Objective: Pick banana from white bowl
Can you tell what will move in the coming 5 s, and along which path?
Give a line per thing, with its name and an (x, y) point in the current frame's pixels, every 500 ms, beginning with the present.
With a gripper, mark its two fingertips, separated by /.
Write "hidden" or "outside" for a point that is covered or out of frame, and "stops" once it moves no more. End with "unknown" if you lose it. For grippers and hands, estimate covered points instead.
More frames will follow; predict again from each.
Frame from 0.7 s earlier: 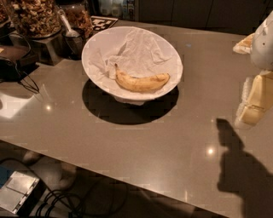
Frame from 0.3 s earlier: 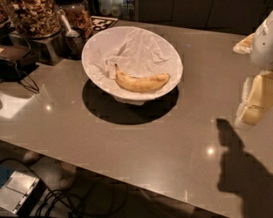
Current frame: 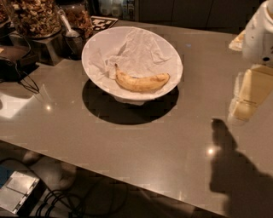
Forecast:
robot gripper: (235, 123)/(230, 47) (200, 105)/(194, 36) (186, 97)/(180, 29) (169, 91)/(168, 30) (155, 88)/(156, 32) (143, 86)/(145, 36) (139, 85)/(142, 42) (138, 87)/(140, 48) (136, 92)/(138, 57) (136, 98)/(138, 65) (136, 96)/(138, 73)

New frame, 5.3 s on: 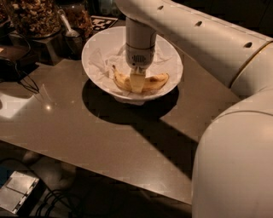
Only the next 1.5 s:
yellow banana: (139, 83) (138, 83) (140, 77) (145, 68)
robot gripper: (136, 93)/(137, 78) (135, 93)/(136, 79) (137, 88)/(138, 74) (142, 80)/(142, 66)

